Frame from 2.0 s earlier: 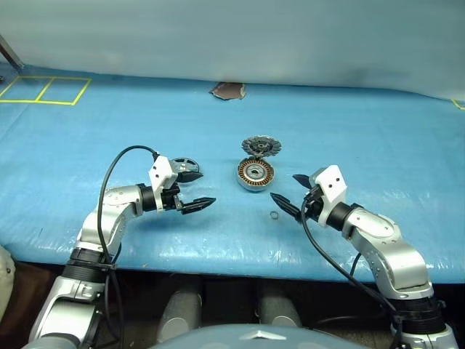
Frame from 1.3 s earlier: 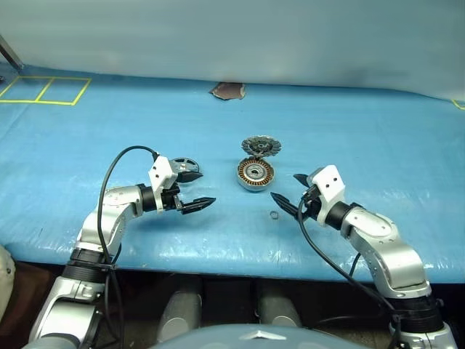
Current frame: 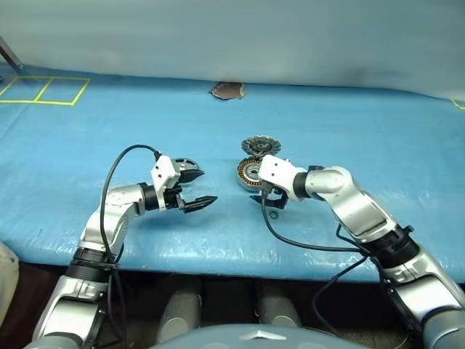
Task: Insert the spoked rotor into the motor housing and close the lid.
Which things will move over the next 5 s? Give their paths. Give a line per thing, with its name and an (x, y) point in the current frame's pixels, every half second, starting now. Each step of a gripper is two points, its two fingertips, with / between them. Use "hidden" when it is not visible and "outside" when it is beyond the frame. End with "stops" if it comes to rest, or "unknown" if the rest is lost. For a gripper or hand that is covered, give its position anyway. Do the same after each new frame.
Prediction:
motor housing with copper coils: (255, 174) (254, 174) (246, 177) (224, 191) stops
round silver motor lid: (261, 146) (260, 147) (250, 155) (231, 167) (230, 164) (225, 162) stops
small metal ring: (274, 214) (272, 214) (270, 214) (268, 213) (269, 213) (272, 214) (272, 214) (272, 214) (275, 214) (238, 186) (224, 188)
left gripper: (205, 172)/(218, 197) (202, 181)/(216, 205) (198, 181)/(212, 205) (193, 180)/(207, 203) (193, 180)/(207, 203) (196, 180)/(210, 204) (203, 181)/(215, 207) (208, 184)/(217, 210) (208, 183)/(217, 210) (201, 184)/(212, 209) (196, 183)/(209, 208)
right gripper: (250, 196)/(260, 173) (245, 197)/(254, 163) (240, 194)/(247, 161) (222, 209)/(227, 172) (219, 202)/(225, 169) (227, 189)/(241, 170) (262, 205)/(279, 194) (264, 217)/(280, 207) (271, 215)/(279, 210) (235, 189)/(242, 182) (220, 191)/(227, 183)

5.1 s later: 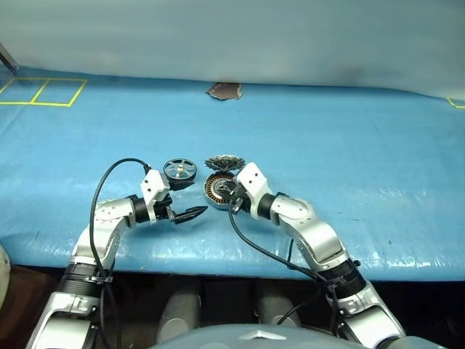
left gripper: (195, 182)/(208, 207) (194, 183)/(207, 208) (193, 183)/(206, 207) (193, 182)/(206, 207) (193, 182)/(206, 206) (193, 182)/(206, 206) (193, 181)/(206, 205) (189, 178)/(203, 201) (176, 167)/(194, 188) (173, 152)/(190, 173) (177, 135)/(181, 155)
right gripper: (217, 191)/(225, 183) (219, 190)/(225, 183) (219, 190)/(226, 183) (219, 191)/(226, 182) (219, 189)/(225, 182) (220, 187)/(223, 183) (220, 188)/(222, 185) (220, 188)/(223, 185) (226, 194)/(228, 192) stops

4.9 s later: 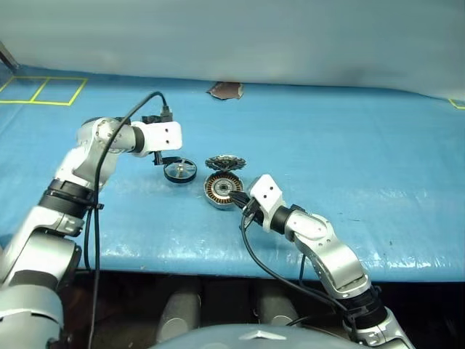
spoked rotor: (179, 171) (179, 172) (179, 173) (178, 176) (177, 178) (186, 190) (206, 190) (213, 186) (219, 181) (220, 179) (222, 177)
left gripper: (174, 138)/(182, 159) (179, 144)/(178, 163) (182, 156)/(175, 172) (182, 162)/(175, 178) (182, 167)/(174, 183) (185, 182)/(179, 198) (203, 182)/(198, 197) (210, 177)/(205, 192) (216, 172)/(211, 188) (217, 171)/(212, 186) (217, 169)/(213, 184)
right gripper: (228, 193)/(230, 191) (228, 196)/(231, 194) (229, 197)/(231, 195) (230, 196)/(232, 194) (230, 195)/(232, 193) (240, 196)/(241, 193) (235, 198)/(237, 196) (238, 200)/(240, 198) (241, 201)/(243, 199) (242, 203)/(243, 201) (243, 205)/(244, 203)

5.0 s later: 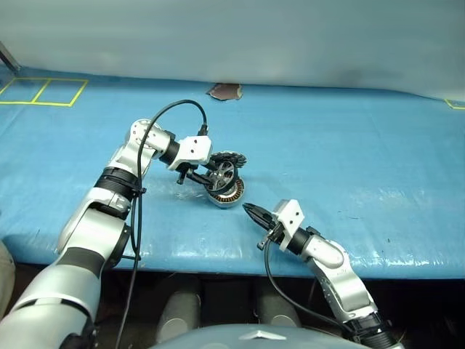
round silver motor lid: (227, 160) (227, 160) (227, 161) (227, 160) (223, 161) (221, 162) (218, 171) (214, 179) (212, 185) stops
spoked rotor: (222, 177) (223, 179) (222, 182) (224, 187) (222, 186) (221, 186) hidden hidden hidden hidden hidden
left gripper: (217, 169)/(213, 184) (219, 171)/(215, 185) (219, 173)/(214, 188) (222, 169)/(217, 192) (218, 172)/(212, 195) (207, 176)/(205, 201) (201, 180)/(201, 203) (195, 184)/(198, 206) (189, 186)/(194, 207) stops
right gripper: (243, 205)/(244, 203) (243, 205)/(245, 204) (244, 204)/(246, 202) (245, 202)/(247, 200) (252, 188)/(254, 185) (254, 163)/(256, 161) (239, 170)/(241, 168) (224, 177)/(225, 175) (212, 182)/(214, 180) (210, 182)/(214, 176) (201, 189)/(216, 169)

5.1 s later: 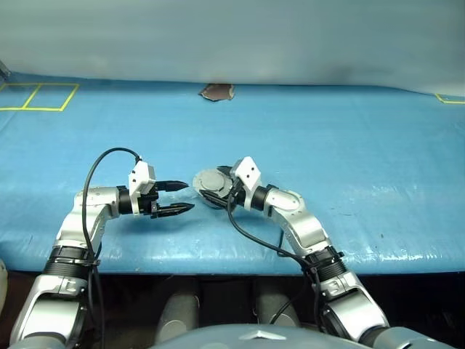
left gripper: (189, 185)/(195, 205) (187, 187)/(193, 207) (184, 186)/(191, 205) (185, 186)/(192, 205) (185, 188)/(191, 207) (186, 188)/(192, 207) (185, 189)/(192, 208) (187, 188)/(193, 204) (193, 183)/(197, 193) (198, 178)/(200, 182) (203, 180)/(205, 183)
right gripper: (199, 190)/(217, 167) (200, 191)/(217, 170) (205, 190)/(217, 172) (205, 191)/(217, 172) (205, 192)/(216, 172) (208, 191)/(218, 172) stops

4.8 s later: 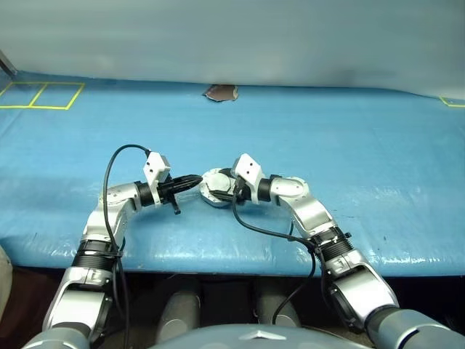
motor housing with copper coils: (219, 190) (221, 190) (224, 190) (226, 191) (227, 192) (227, 191) (227, 191) (227, 190) (230, 188) (237, 181) (251, 148)
round silver motor lid: (219, 185) (221, 185) (224, 185) (227, 187) (228, 188) (228, 187) (228, 187) (227, 185) (230, 183) (237, 177) (251, 143)
left gripper: (201, 177)/(203, 179) (206, 184)/(207, 186) (210, 182)/(211, 185) (213, 183)/(214, 186) (216, 185)/(217, 187) (216, 185)/(216, 187) (215, 185)/(216, 187) (214, 185)/(214, 188) (214, 175)/(215, 177) (211, 160)/(213, 162) (212, 160)/(218, 164)
right gripper: (210, 191)/(219, 171) (209, 192)/(220, 171) (210, 194)/(224, 171) (223, 187)/(242, 174) (236, 190)/(240, 193) (237, 189)/(241, 192) (239, 188)/(242, 192) (240, 185)/(243, 190) (246, 182)/(249, 186) (254, 174)/(256, 180) (270, 145)/(269, 153)

